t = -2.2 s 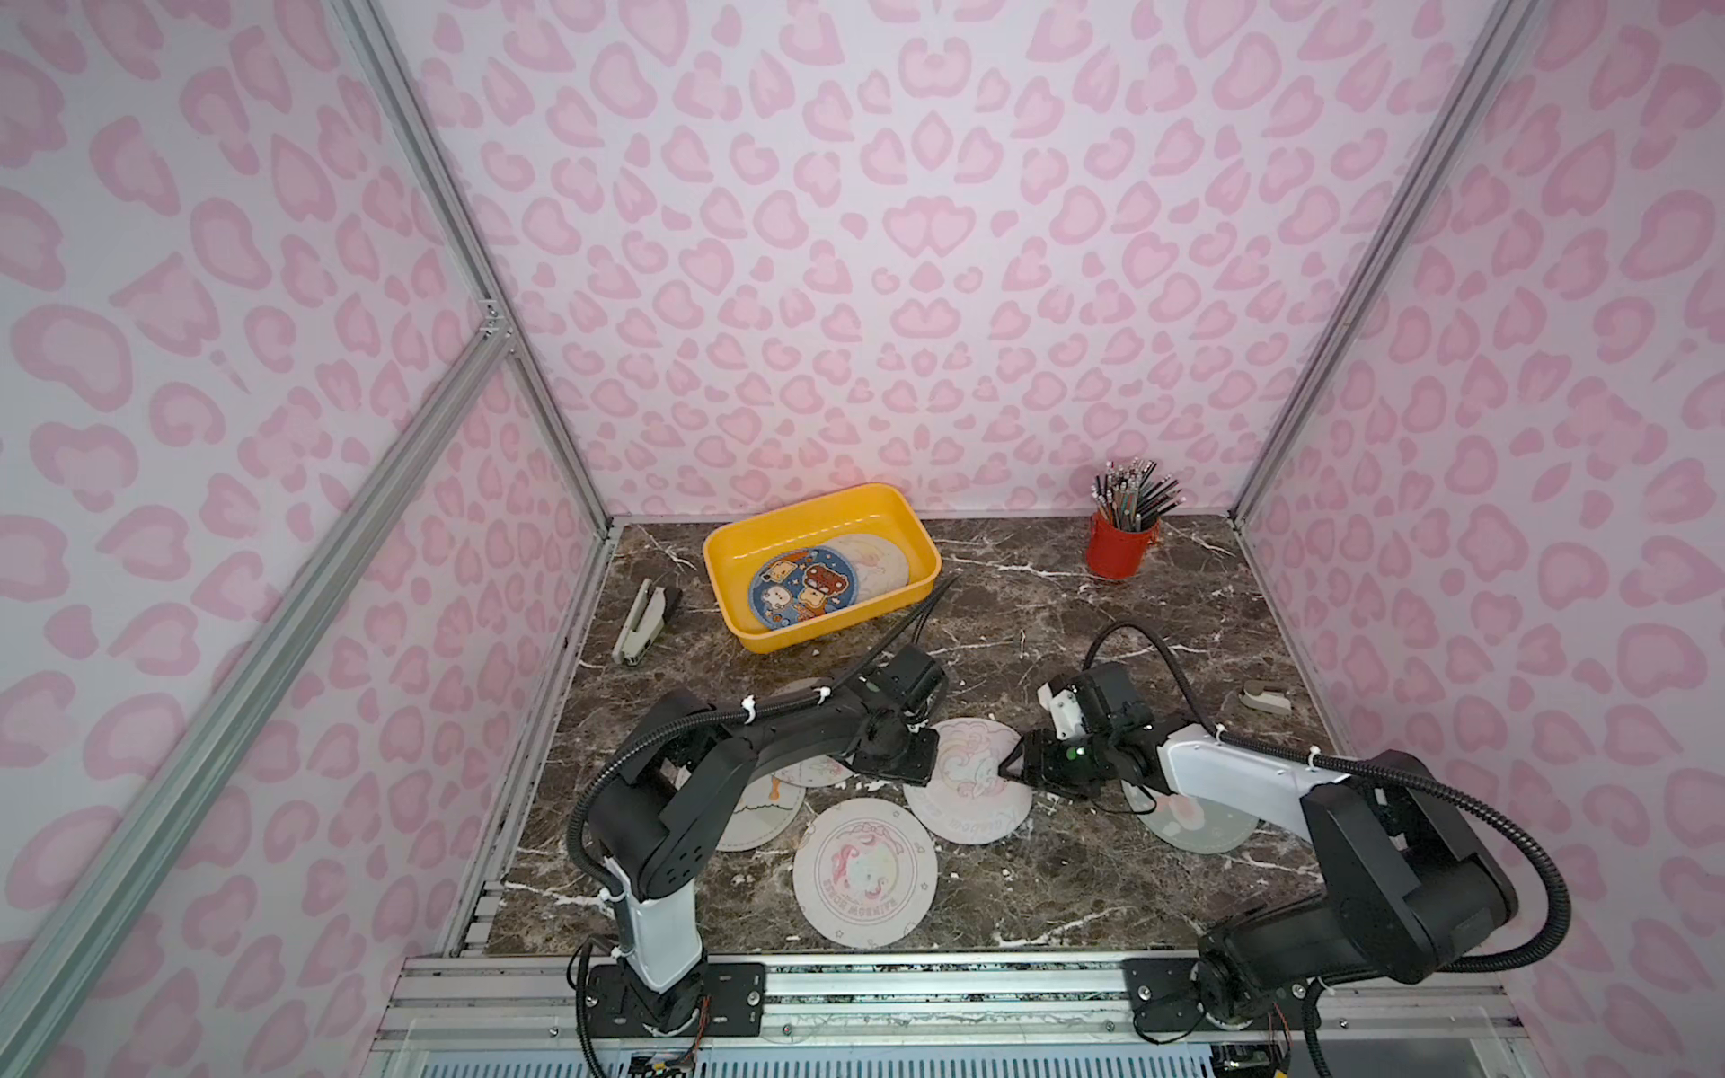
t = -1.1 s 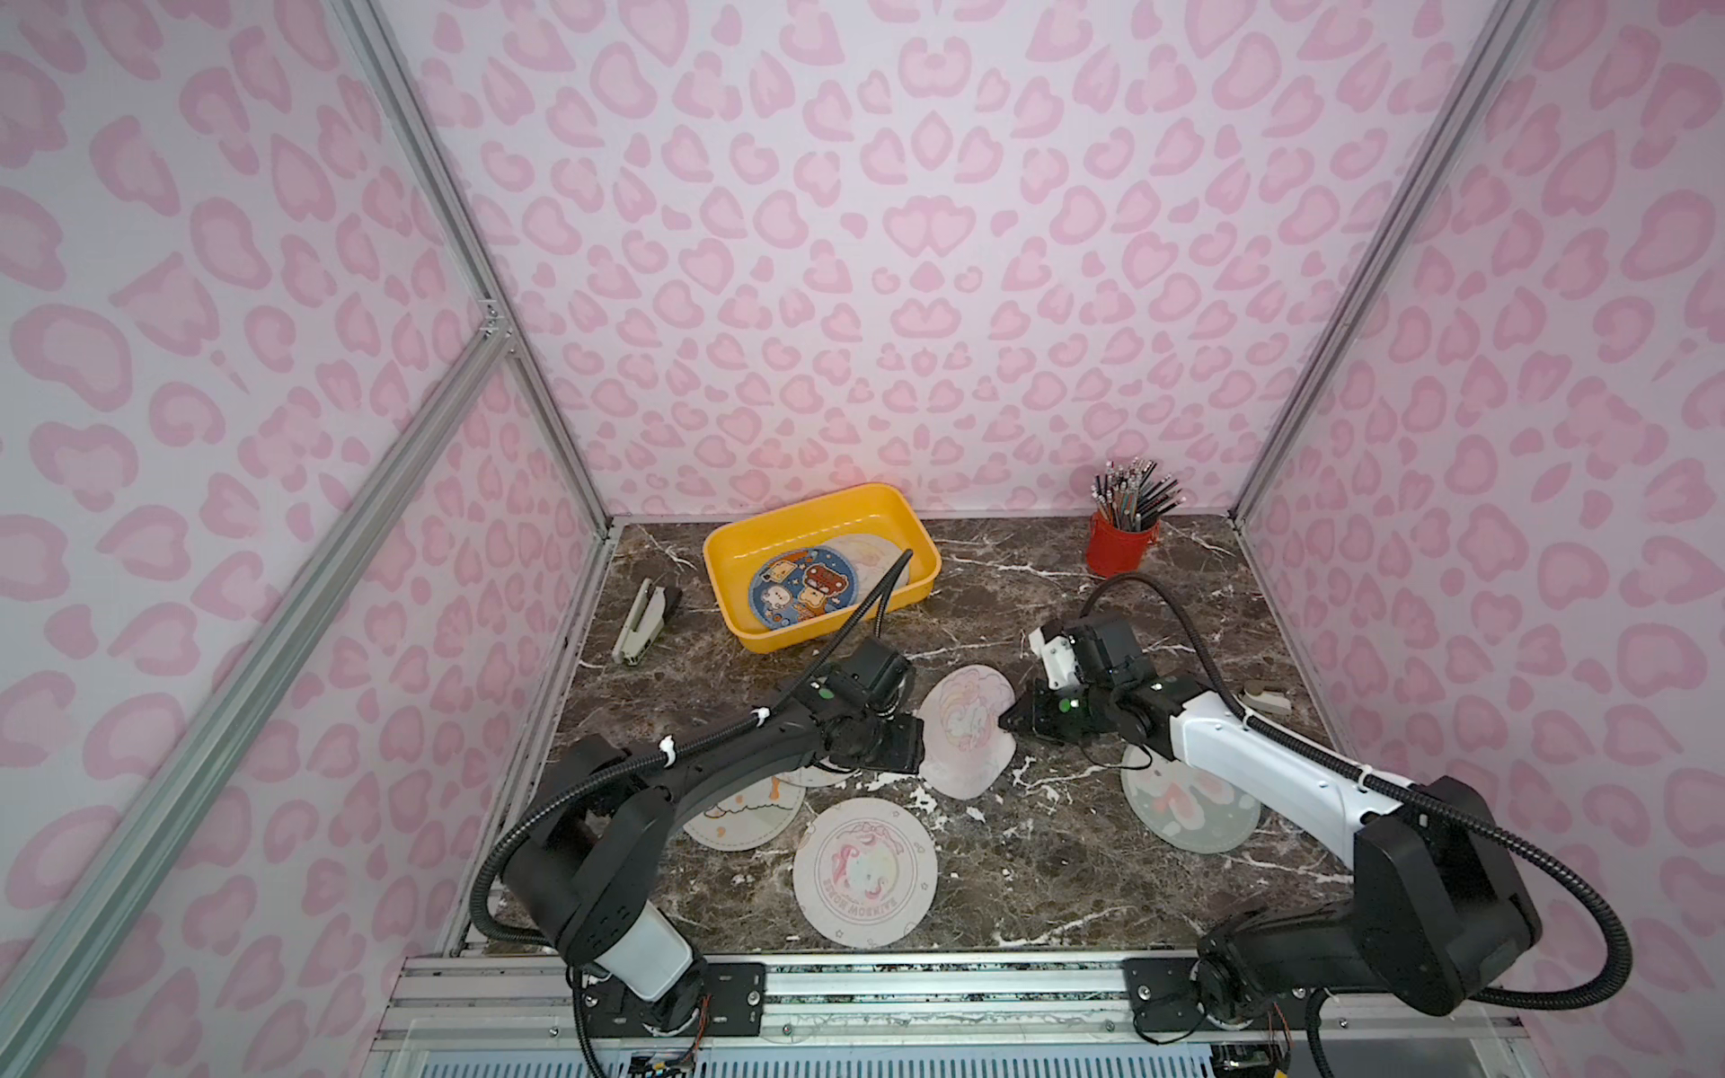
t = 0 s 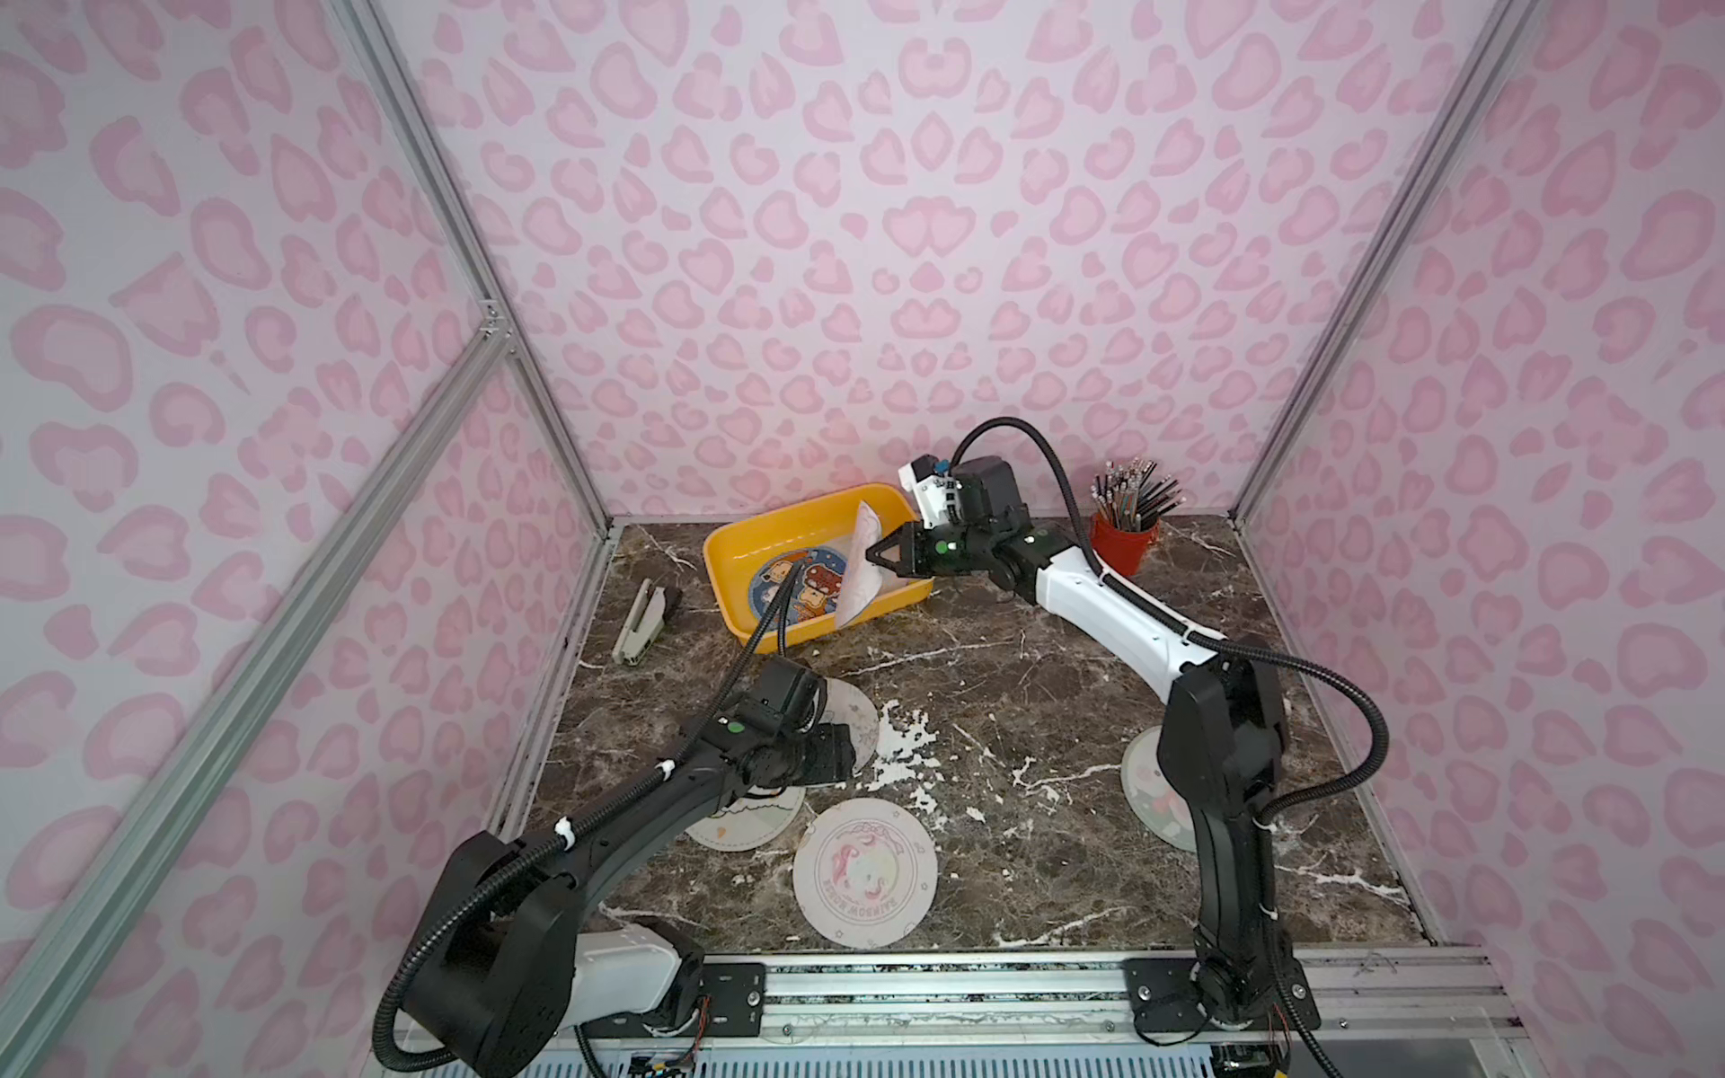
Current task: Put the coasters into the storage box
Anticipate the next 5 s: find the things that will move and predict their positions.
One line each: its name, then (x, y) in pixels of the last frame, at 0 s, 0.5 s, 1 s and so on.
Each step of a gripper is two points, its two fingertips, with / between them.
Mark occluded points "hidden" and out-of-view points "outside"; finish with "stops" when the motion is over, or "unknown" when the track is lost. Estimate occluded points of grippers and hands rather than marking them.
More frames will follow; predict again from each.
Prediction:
green bunny coaster: (1191, 787) (1191, 787) (1191, 787) (1191, 787) (1191, 787) (1191, 787) (1191, 787) (1191, 787) (1191, 787) (1140, 774) (1065, 778)
robot's left gripper: (805, 763)/(854, 757) (799, 766)/(848, 760) (799, 765)/(848, 758) (799, 760)/(849, 754) (802, 753)/(855, 746) (814, 746)/(872, 741) (830, 740)/(889, 737) stops
robot's right gripper: (868, 553)/(869, 554) (825, 548)/(826, 548) (874, 562)/(875, 563) (879, 550)/(904, 556) (921, 572)/(960, 581) (1025, 668)/(1080, 687) (1140, 712)/(1201, 751) (1238, 756)/(1294, 815) (1223, 769)/(1275, 830) (1155, 731)/(1209, 778) (1045, 712)/(1097, 744)

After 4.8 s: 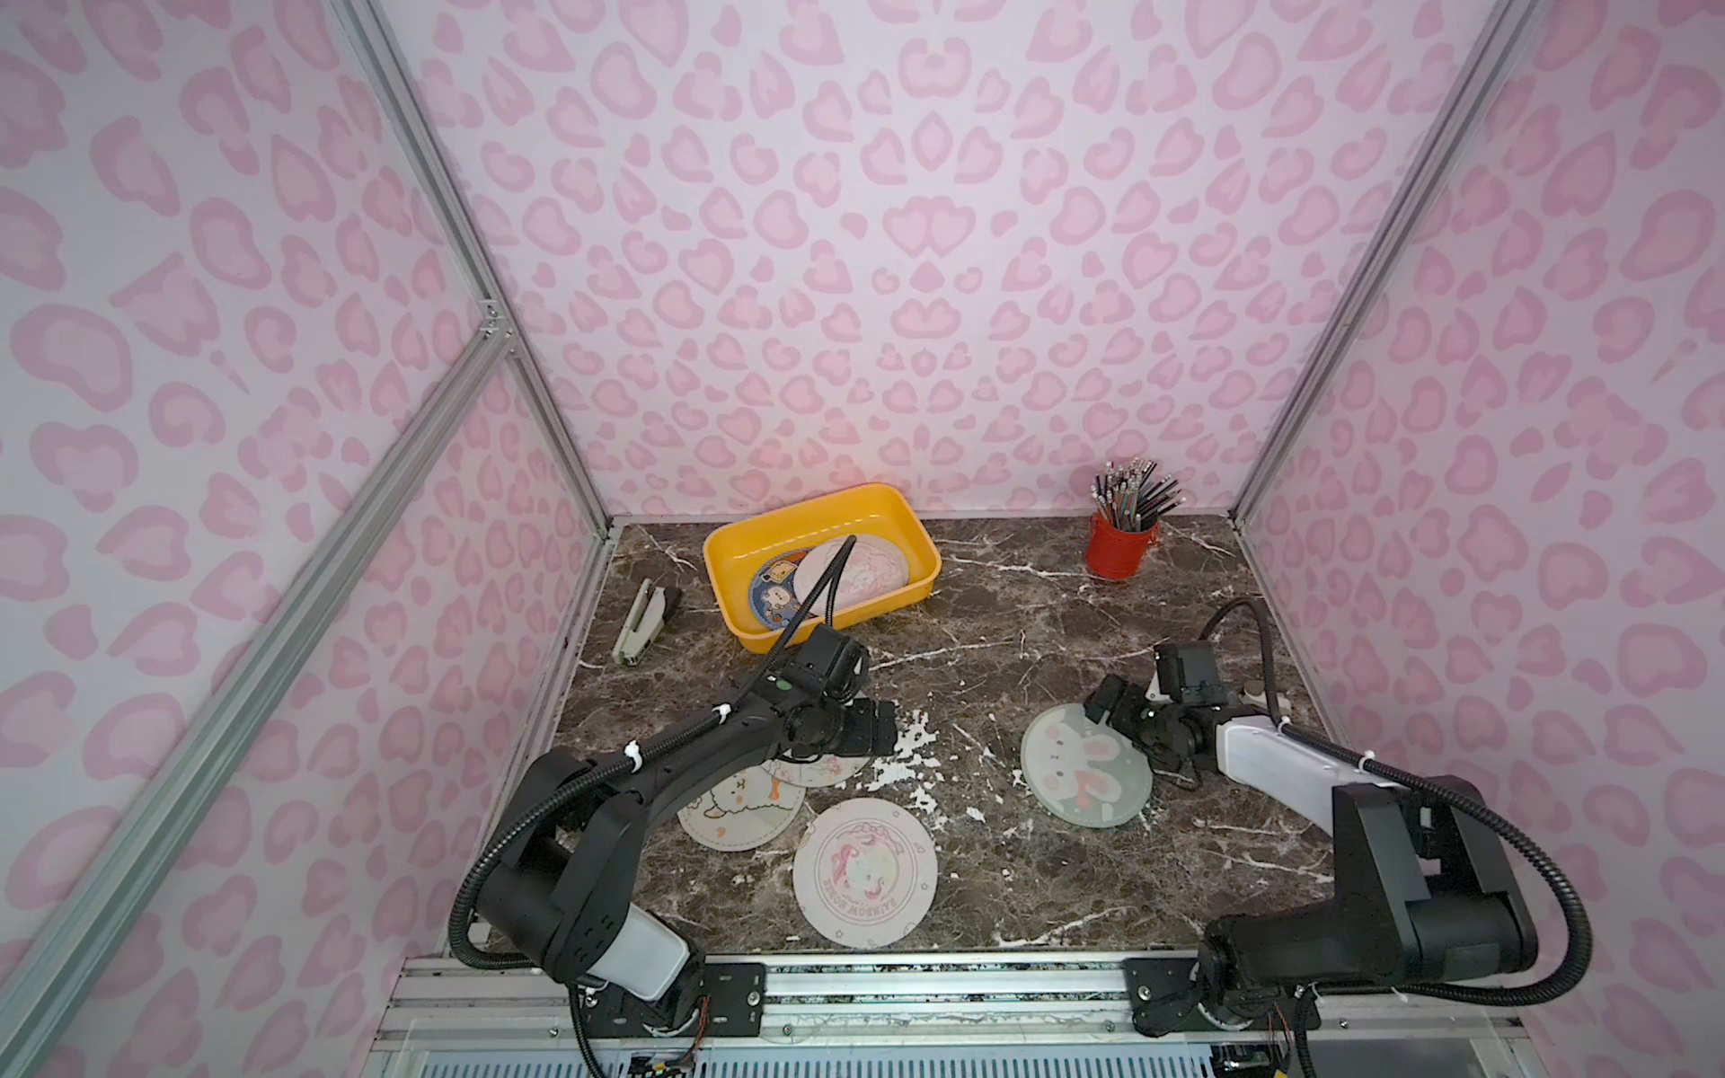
green bunny coaster: (1086, 765) (1033, 796) (1030, 798) (983, 780) (968, 773) (960, 771) (957, 771) (959, 771) (951, 728) (925, 647) (880, 573)
robot's left gripper: (835, 739)/(896, 737) (840, 738)/(902, 737) (850, 739)/(911, 739) (878, 749)/(935, 753) (886, 758)/(928, 763) (892, 762)/(927, 766) (894, 762)/(922, 765) (893, 763)/(925, 766) (871, 757)/(920, 759) (822, 758)/(878, 754) (799, 766)/(857, 760)
robot's right gripper: (1088, 712)/(1141, 748) (1027, 725)/(1082, 756) (1054, 793)/(1111, 826) (993, 778)/(1044, 808) (997, 758)/(1044, 772) (988, 762)/(1022, 770) (987, 764)/(1016, 770) (1007, 771)/(1008, 772) (990, 721)/(991, 721) (948, 645)/(949, 646) (888, 568)/(889, 568)

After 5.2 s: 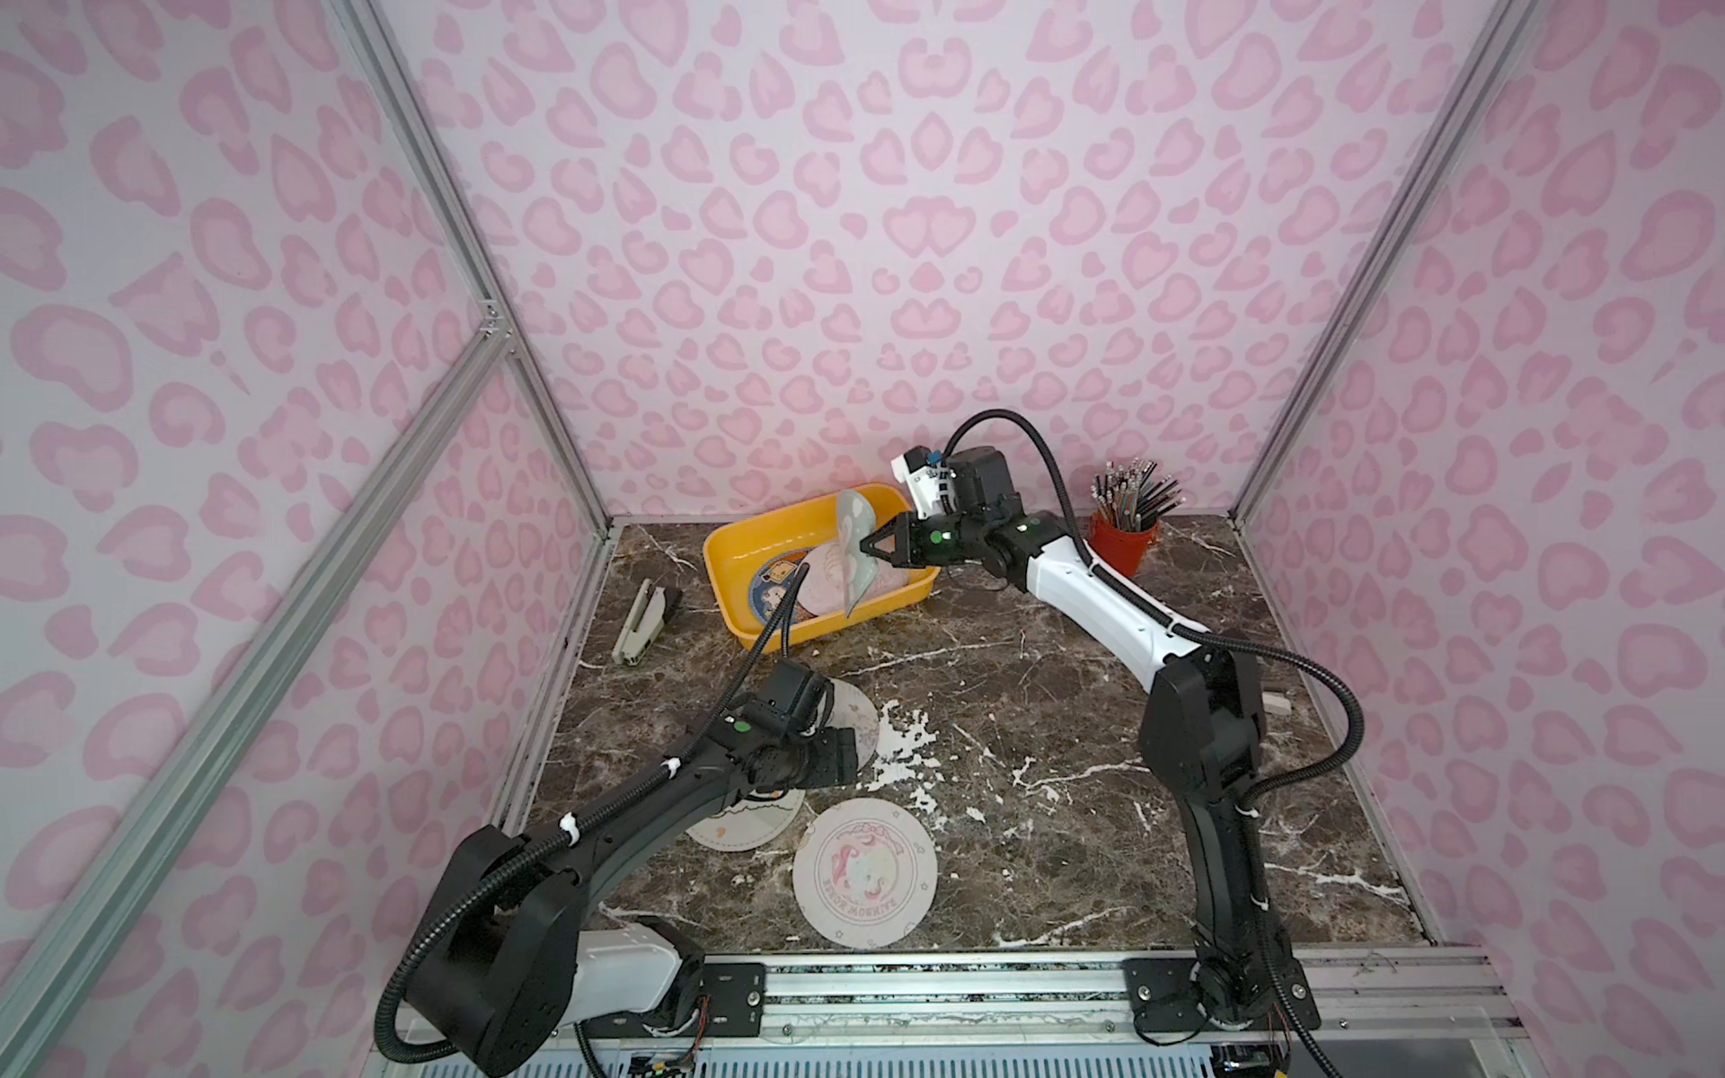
robot's left gripper: (796, 767)/(855, 761) (792, 769)/(851, 762) (791, 767)/(851, 760) (771, 786)/(834, 774) (760, 866)/(826, 844) (774, 877)/(831, 857) (786, 883)/(839, 867) (796, 878)/(845, 866) (807, 873)/(849, 863) stops
robot's right gripper: (862, 545)/(863, 545) (848, 549)/(849, 549) (873, 552)/(894, 558) (888, 571)/(919, 577) (905, 688)/(945, 688) (905, 806)/(947, 796) (917, 844)/(961, 834) (913, 849)/(956, 841) (915, 863)/(950, 857) (921, 863)/(940, 860) (932, 854)/(934, 854)

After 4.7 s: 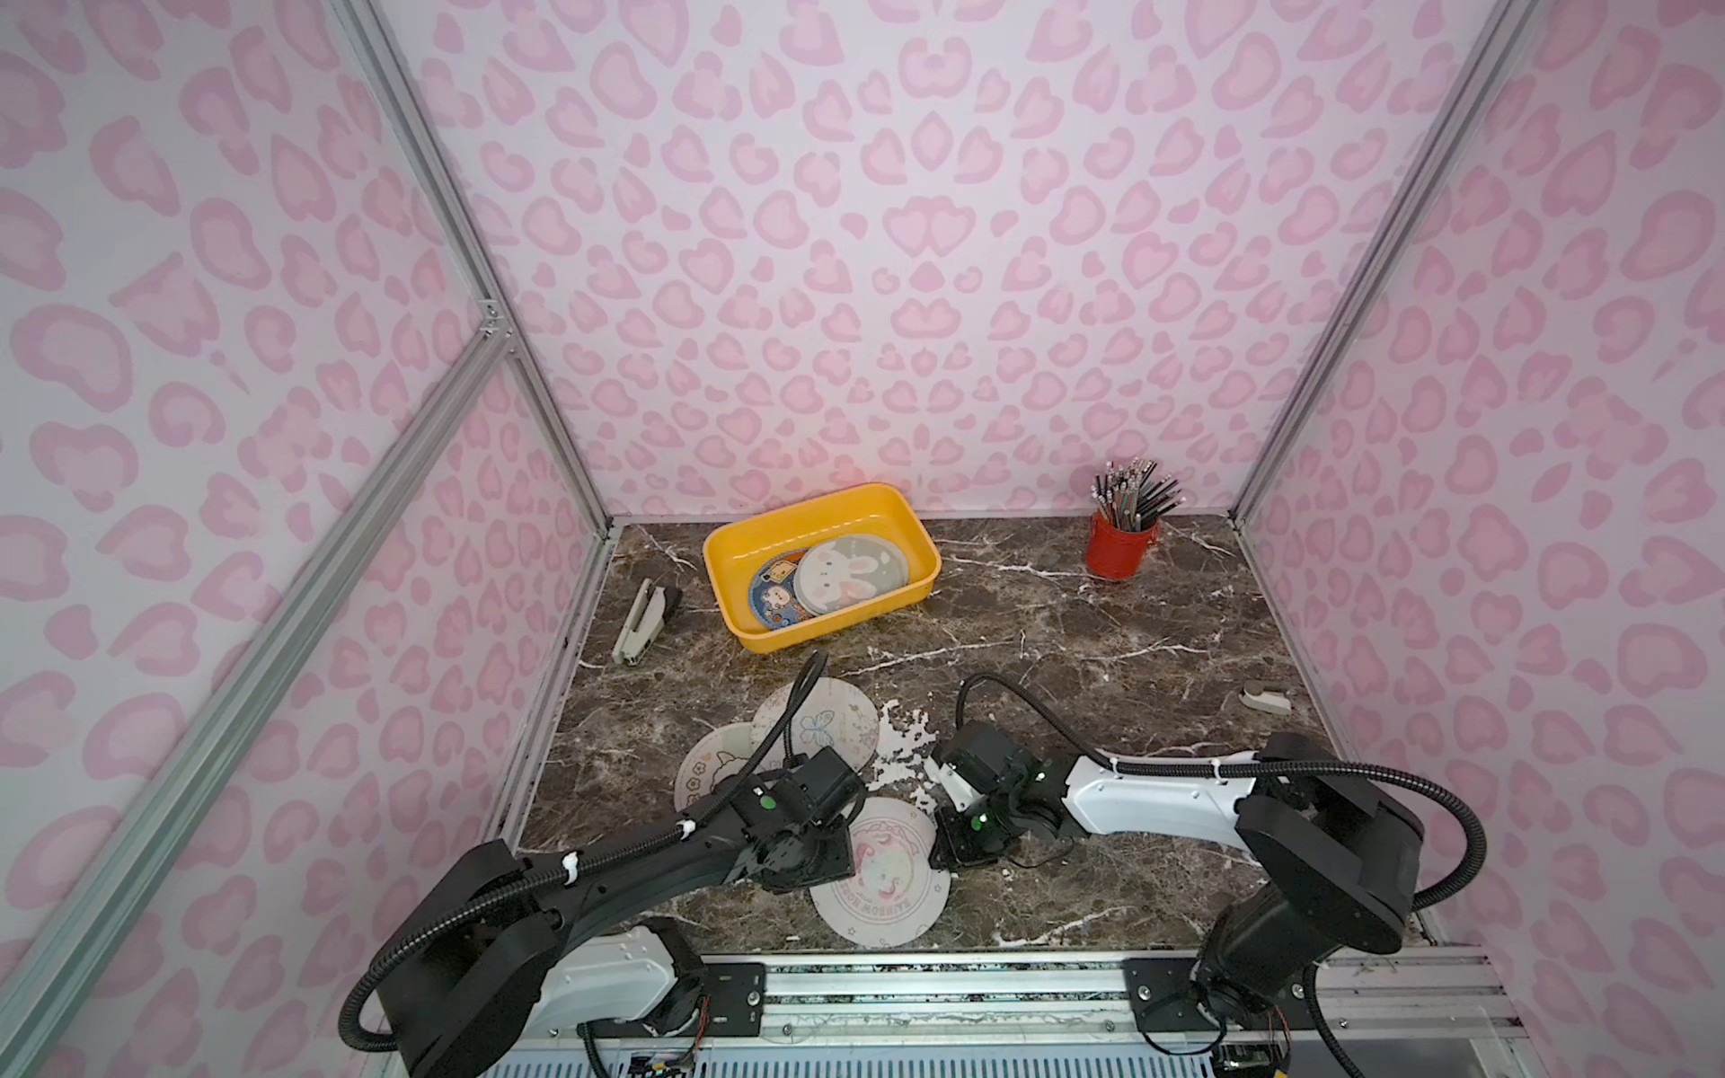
pink unicorn coaster: (879, 870) (890, 826) (907, 702) (874, 607) (856, 579) stops
robot's left gripper: (808, 873)/(847, 863) (800, 855)/(852, 843) (787, 825)/(848, 810) (772, 818)/(835, 800) (764, 826)/(828, 807) (762, 828)/(827, 808) (764, 825)/(828, 806) (740, 792)/(805, 767) (747, 755)/(801, 736) stops
robot's right gripper: (932, 864)/(937, 863) (933, 826)/(935, 826) (920, 700)/(921, 700) (884, 596)/(885, 596) (830, 544)/(831, 544) (859, 561)/(860, 561) (875, 552)/(901, 558) (887, 569)/(920, 574) (914, 645)/(949, 646) (914, 654)/(949, 655) (919, 659)/(953, 660)

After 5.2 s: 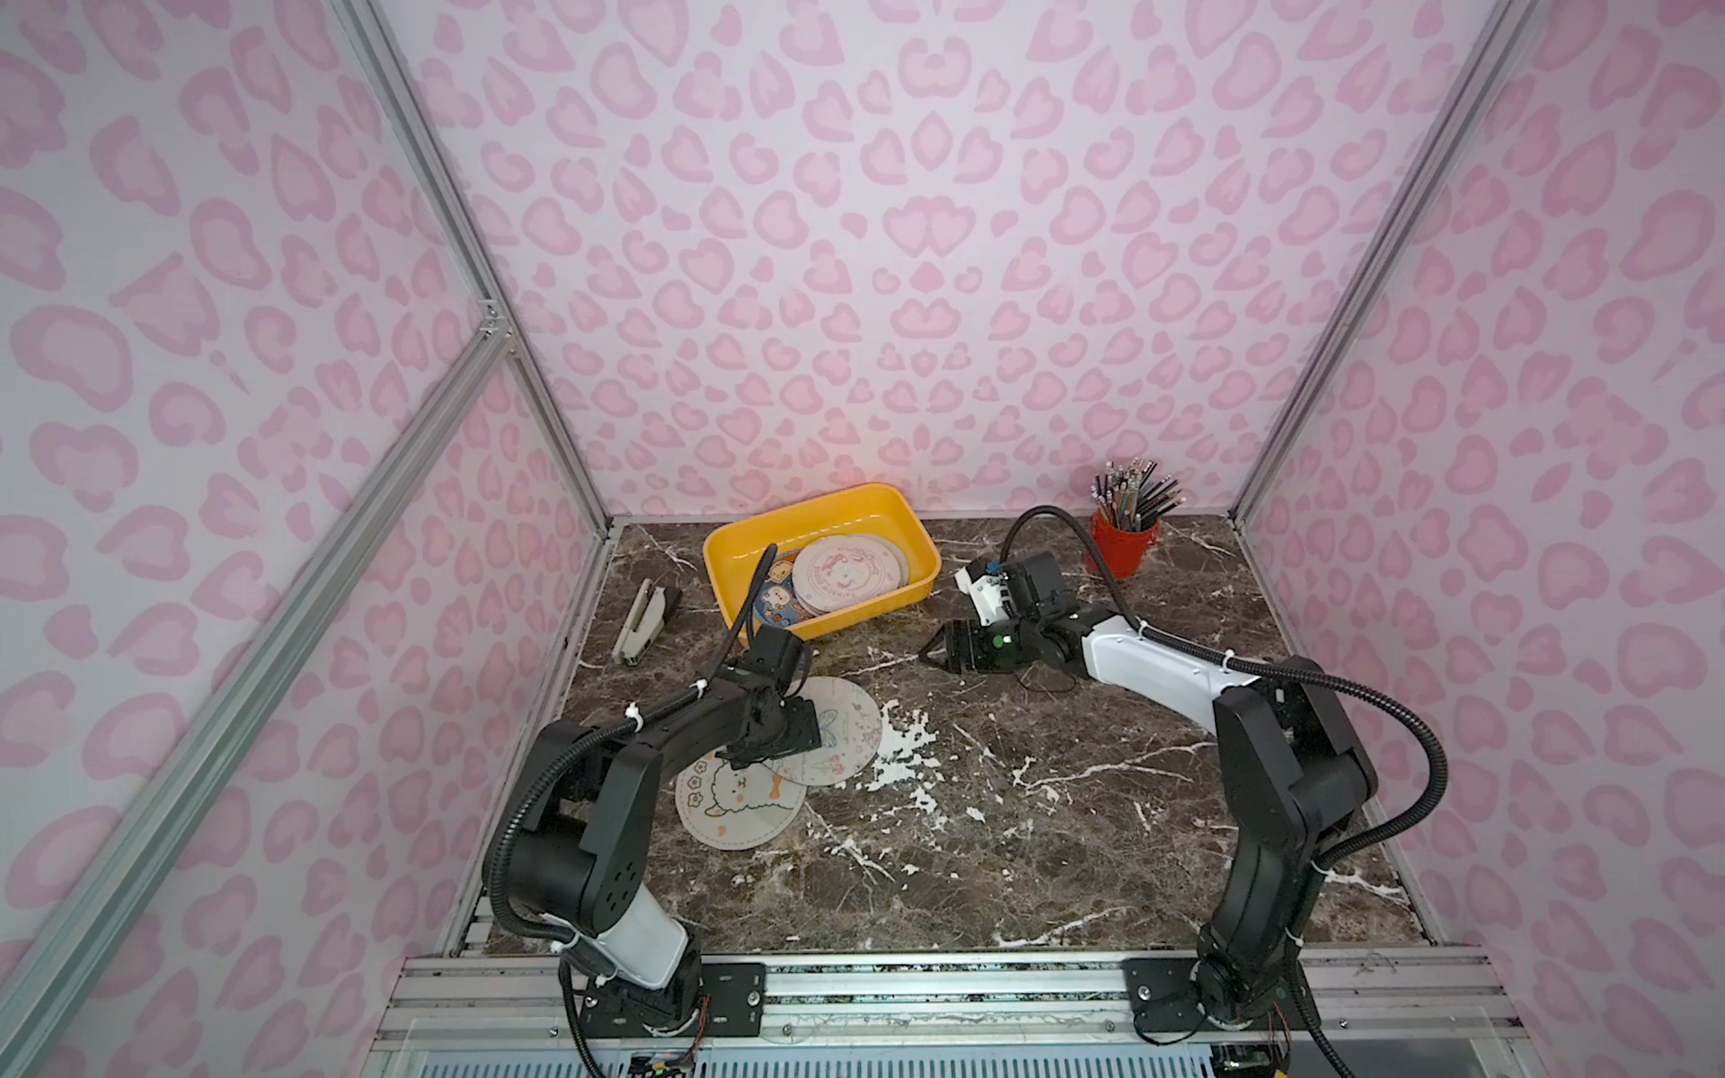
pale butterfly coaster: (822, 730) (863, 715) (873, 710) (875, 709) (877, 708) (878, 707) (880, 706) (889, 704) (896, 660) (879, 610) (849, 576)
robot's left gripper: (761, 754)/(812, 740) (805, 739)/(855, 728) (804, 728)/(853, 718) (799, 717)/(846, 710) (808, 711)/(848, 705) (814, 708)/(845, 704) (823, 707)/(844, 703) (823, 715)/(847, 711) (803, 716)/(843, 708) (764, 734)/(818, 718) (748, 754)/(805, 735)
robot's right gripper: (921, 655)/(956, 656) (923, 660)/(958, 661) (921, 684)/(957, 685) (912, 698)/(942, 696) (908, 695)/(933, 694) (907, 695)/(930, 695) (911, 697)/(927, 696) (932, 698)/(933, 698) (913, 652)/(915, 652) (867, 571)/(868, 571) (826, 545)/(827, 545)

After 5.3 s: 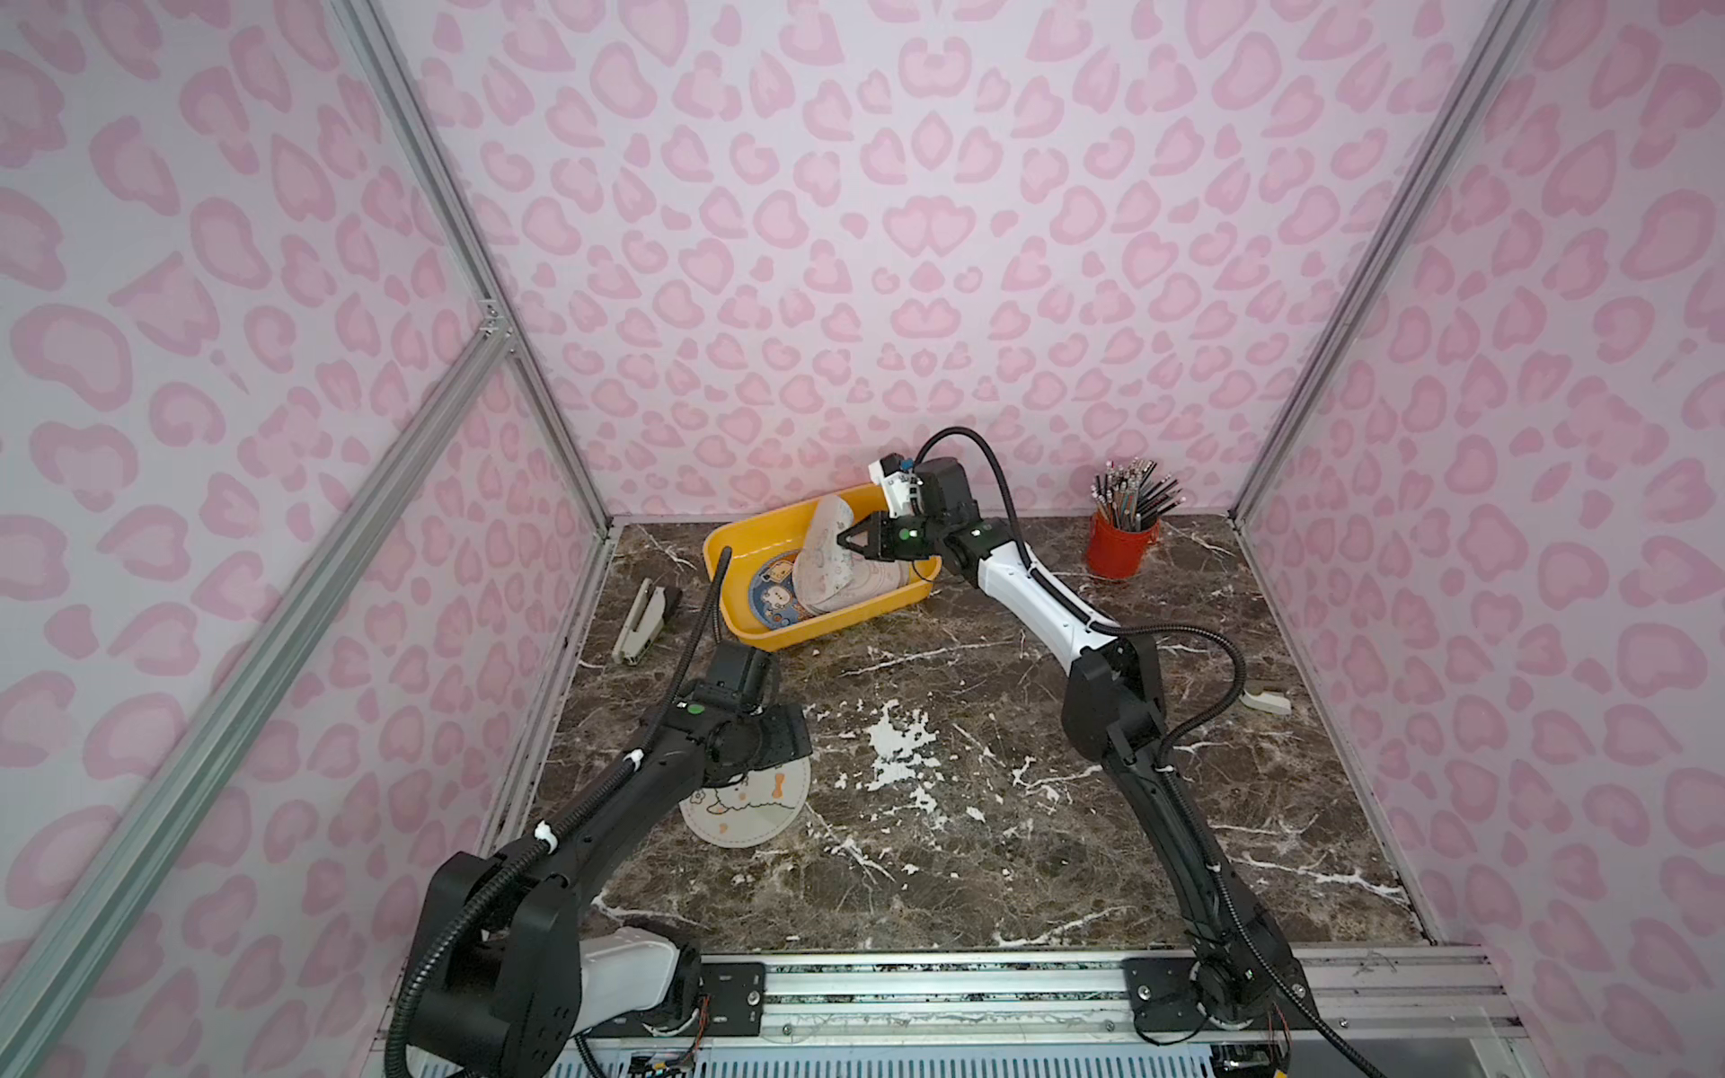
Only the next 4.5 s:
cream cartoon animal coaster: (744, 784) (744, 784) (744, 784) (744, 784) (750, 781) (780, 766) (808, 752) (827, 741) stops
robot's left gripper: (745, 757)/(803, 737) (745, 759)/(804, 739) (713, 766)/(778, 741) (675, 813)/(739, 774) (676, 821)/(738, 783) (708, 801)/(772, 774) (774, 782)/(838, 771) (762, 763)/(826, 749) (754, 763)/(813, 748) (759, 752)/(815, 738)
robot's right gripper: (839, 538)/(840, 538) (879, 539)/(901, 547) (889, 537)/(918, 544) (889, 589)/(927, 592) (898, 611)/(937, 611) (901, 623)/(939, 622) (892, 639)/(931, 637) (878, 695)/(916, 690) (869, 727)/(900, 724) (861, 729)/(883, 727)

